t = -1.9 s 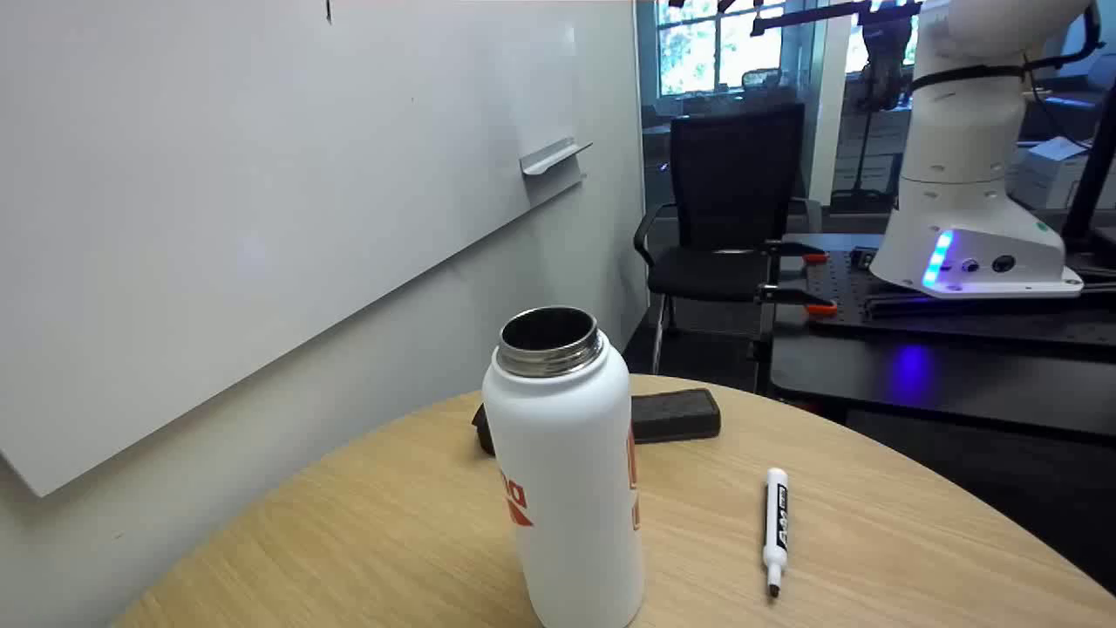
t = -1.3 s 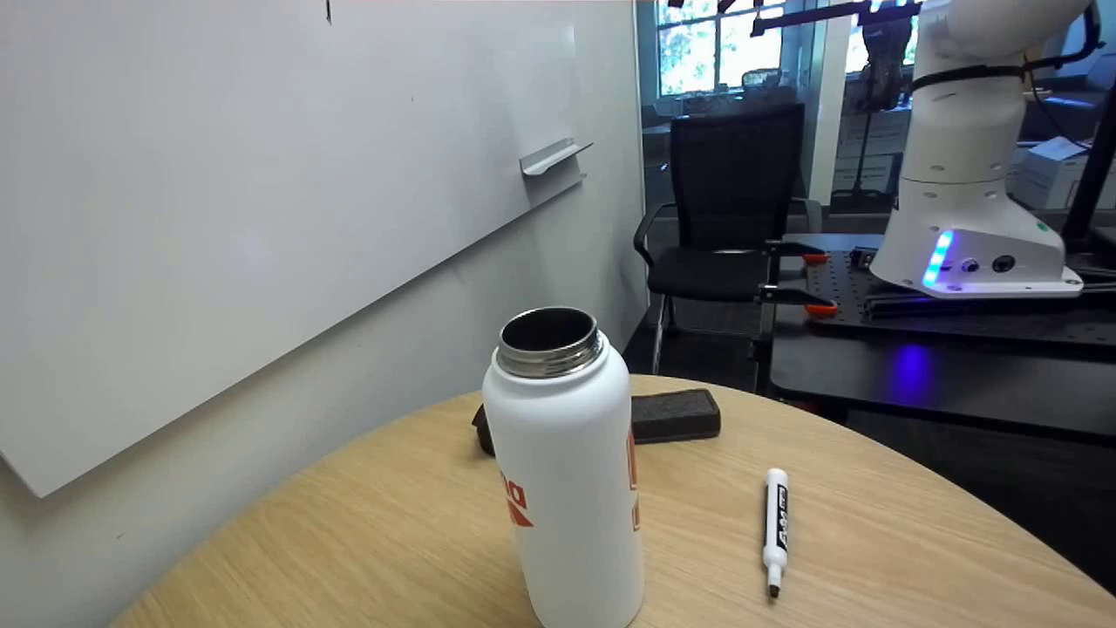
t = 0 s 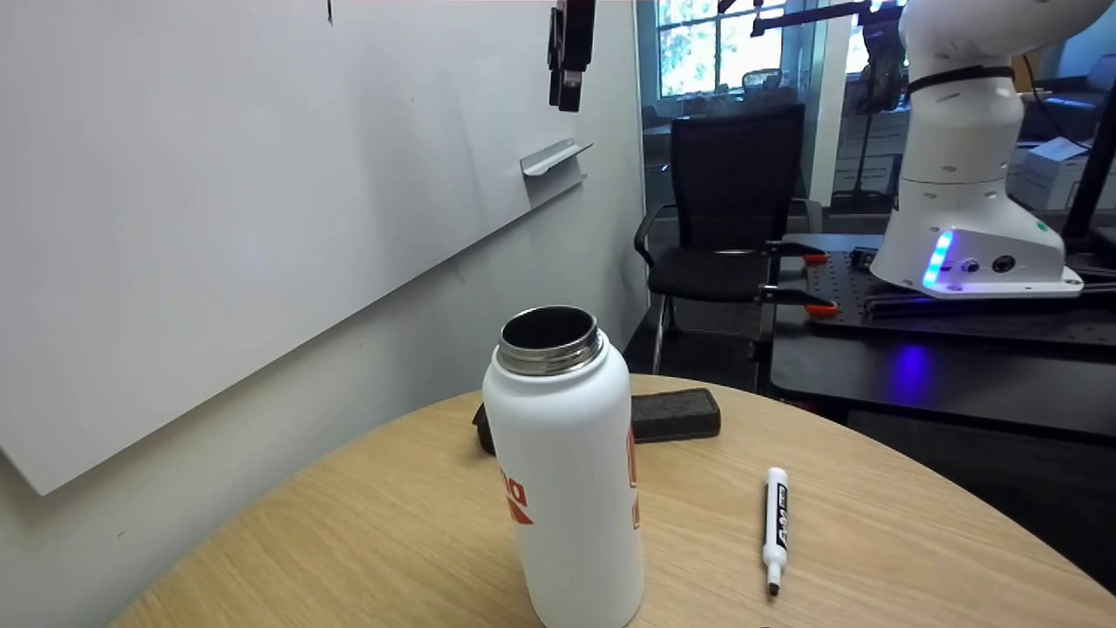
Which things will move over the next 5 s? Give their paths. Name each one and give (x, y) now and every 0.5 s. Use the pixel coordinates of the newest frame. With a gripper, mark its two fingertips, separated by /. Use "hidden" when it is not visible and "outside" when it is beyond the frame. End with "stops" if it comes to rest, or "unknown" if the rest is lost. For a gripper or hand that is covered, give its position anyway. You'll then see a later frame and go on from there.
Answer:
black bottle lid with handle: (509, 419) (509, 419) (509, 419) (509, 419) (509, 419) (509, 419) (509, 419) (509, 419) (504, 414) (502, 351) (530, 275)
gripper: (555, 104)/(566, 110) (551, 132)/(576, 141) (508, 246)/(557, 262) (474, 309)/(534, 321) (479, 320)/(540, 332) (487, 352)/(549, 364) (477, 376)/(538, 389) (482, 401)/(521, 410) (491, 408)/(504, 411) (483, 344)/(497, 348) (499, 220)/(520, 222)

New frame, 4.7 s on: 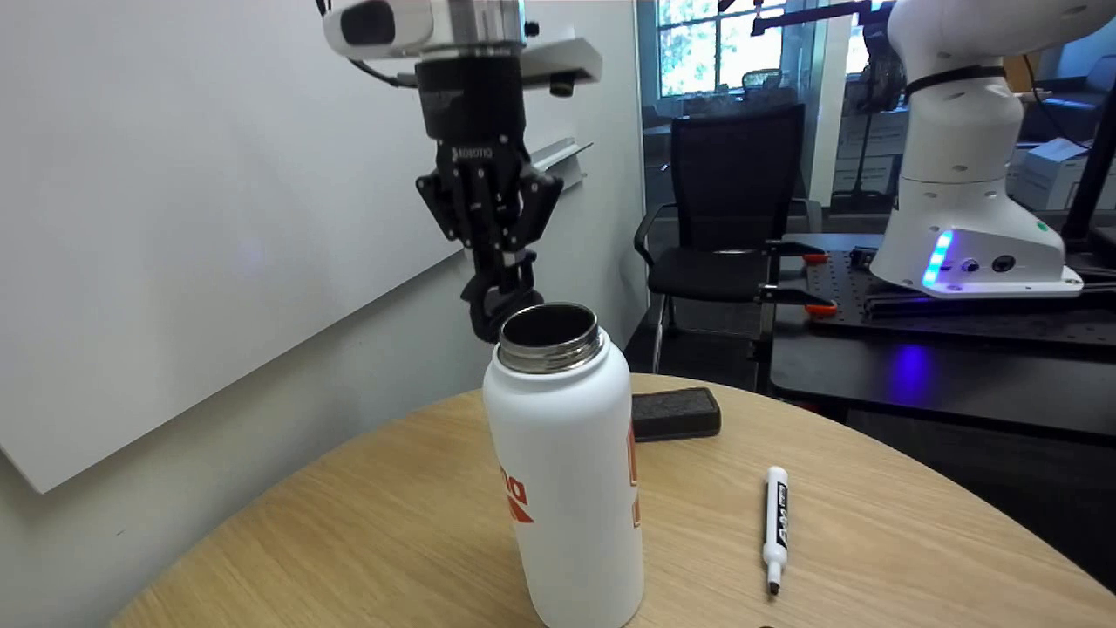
black bottle lid with handle: (504, 305) (553, 249) (602, 192) (572, 196) (541, 201) (527, 210) (541, 231) (546, 262) (549, 283) (546, 295) (544, 307)
gripper: (490, 286)/(507, 289) (514, 179)/(539, 180) (581, 164)/(616, 161) (583, 166)/(618, 163) (522, 123)/(562, 119) (507, 190)/(542, 186) (517, 203)/(551, 199) (526, 238)/(559, 235) (526, 253)/(559, 250) (524, 259)/(558, 256) (494, 262)/(601, 250)

